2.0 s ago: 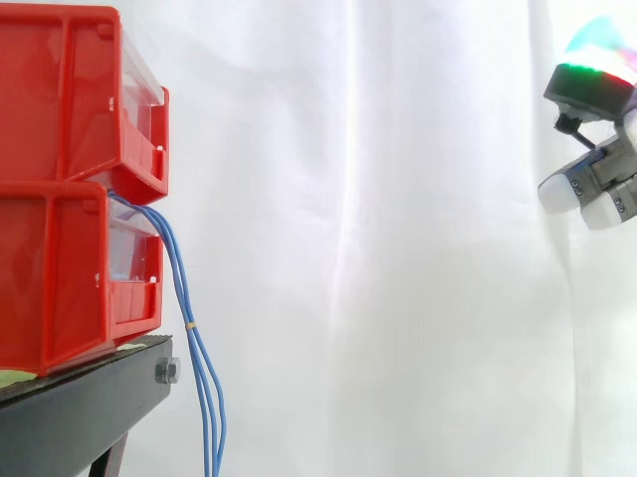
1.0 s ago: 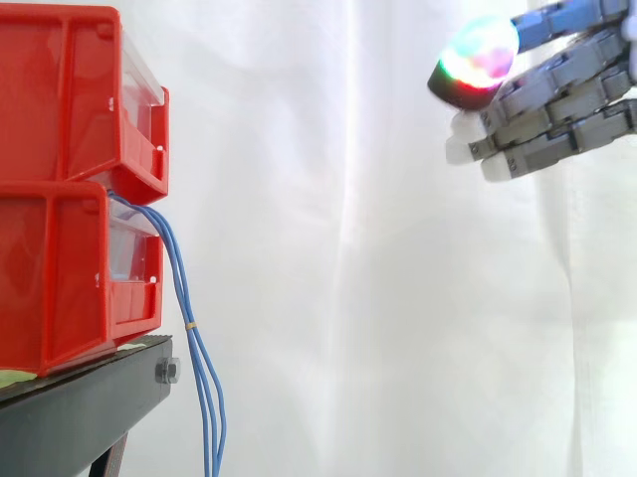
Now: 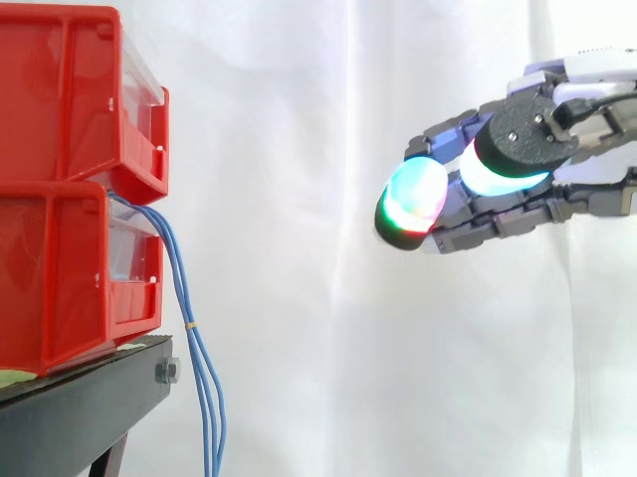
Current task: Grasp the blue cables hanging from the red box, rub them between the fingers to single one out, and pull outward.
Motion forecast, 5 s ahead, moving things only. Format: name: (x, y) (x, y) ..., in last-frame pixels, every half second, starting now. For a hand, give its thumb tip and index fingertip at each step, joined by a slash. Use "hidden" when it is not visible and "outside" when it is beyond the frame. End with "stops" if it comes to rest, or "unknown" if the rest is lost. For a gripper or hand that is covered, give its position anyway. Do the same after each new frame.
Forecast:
blue cables: (189, 318) (189, 318) (189, 318) (189, 318) (189, 318) (189, 318) (188, 318) (183, 318) (177, 318) (168, 318) (163, 318)
robot hand with glowing fingertips: (474, 171)/(400, 214) (396, 226)/(335, 263) (346, 281)/(303, 314) (321, 327)/(290, 357) (267, 328)/(252, 360) (221, 351)/(211, 381) (204, 335)/(196, 379) (199, 331)/(190, 379) (193, 334)/(183, 386) (185, 341)/(172, 398) (176, 362)/(162, 421)

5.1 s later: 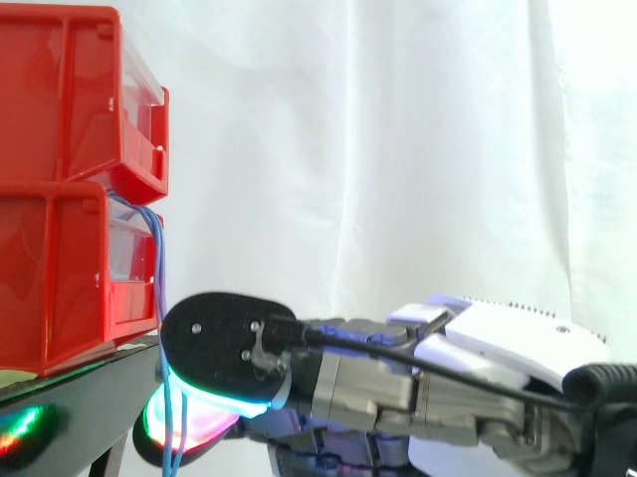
robot hand with glowing fingertips: (175, 371)/(160, 428) (187, 337)/(158, 397) (191, 332)/(160, 393) (189, 364)/(154, 422) (196, 335)/(150, 393) (196, 320)/(144, 378) (182, 326)/(135, 383) (168, 332)/(125, 388) (167, 337)/(127, 394) (169, 343)/(130, 400) (173, 322)/(127, 382)

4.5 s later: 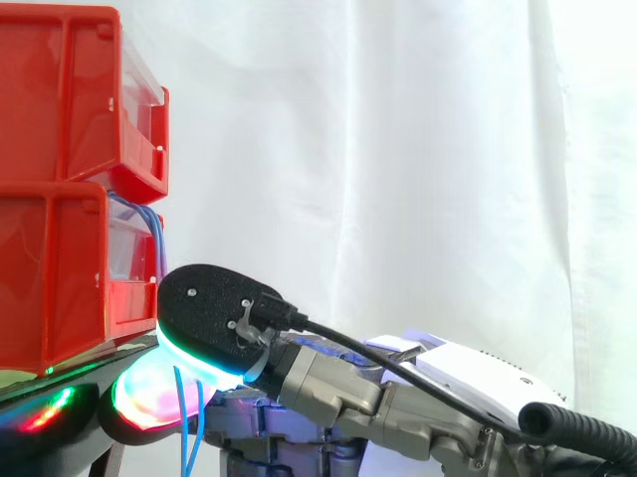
blue cables: (167, 318) (172, 314) (177, 310) (174, 313) (166, 321) (169, 324) (230, 324) (273, 291) (282, 268) (286, 270) (288, 277)
robot hand with glowing fingertips: (169, 343)/(130, 400) (173, 322)/(127, 382) (177, 301)/(123, 363) (176, 314)/(122, 383) (172, 350)/(124, 428) (182, 395)/(142, 469) (240, 335)/(221, 401) (266, 268)/(247, 331) (265, 213)/(242, 291) (265, 216)/(242, 289) (266, 239)/(248, 292)

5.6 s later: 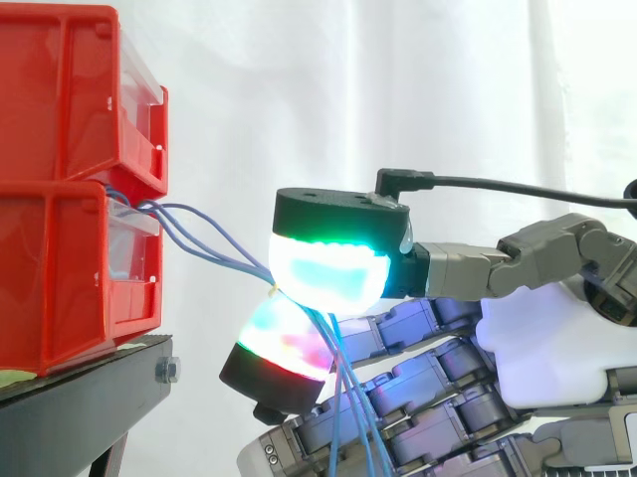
blue cables: (285, 290) (284, 285) (286, 283) (291, 287) (292, 285) (291, 285) (291, 285) (291, 283) (291, 283) (292, 282) (298, 279)
robot hand with glowing fingertips: (285, 279)/(266, 316) (287, 282)/(263, 313) (291, 275)/(264, 312) (295, 259)/(271, 314) (299, 266)/(275, 310) (302, 275)/(277, 308) (307, 273)/(279, 305) (299, 257)/(277, 302) (303, 273)/(276, 301) (297, 249)/(279, 299) (303, 240)/(290, 293)

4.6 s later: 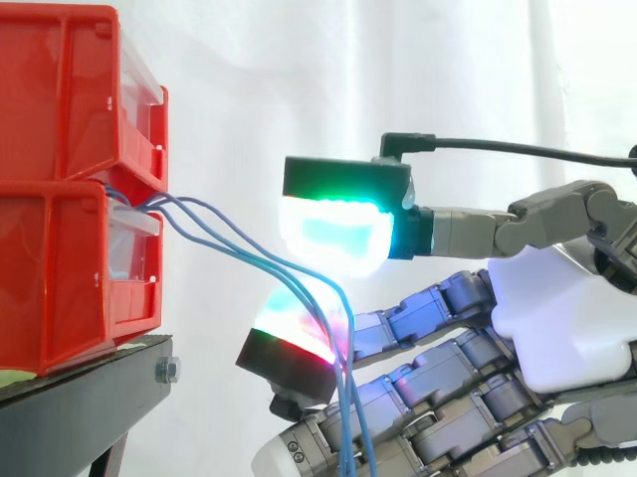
blue cables: (293, 281) (300, 279) (307, 277) (314, 274) (313, 275) (313, 276) (295, 283) (266, 293) (237, 304) (274, 296) (276, 298)
robot hand with glowing fingertips: (296, 241)/(280, 299) (305, 240)/(292, 291) (315, 238)/(305, 283) (324, 236)/(317, 275) (325, 222)/(318, 275) (325, 222)/(319, 274) (329, 229)/(325, 276) (336, 235)/(335, 280) (342, 241)/(344, 283) (420, 241)/(414, 281) (437, 242)/(415, 282)

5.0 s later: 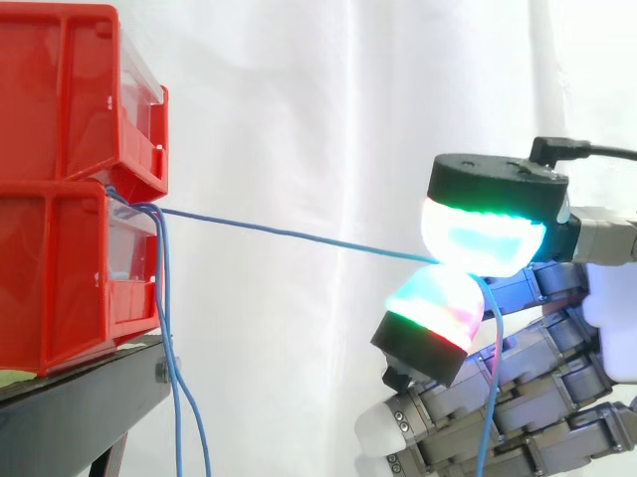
blue cables: (276, 298) (281, 310) (284, 317) stops
robot hand with glowing fingertips: (437, 242)/(415, 282) (481, 288)/(455, 336) (507, 315)/(479, 367) stops

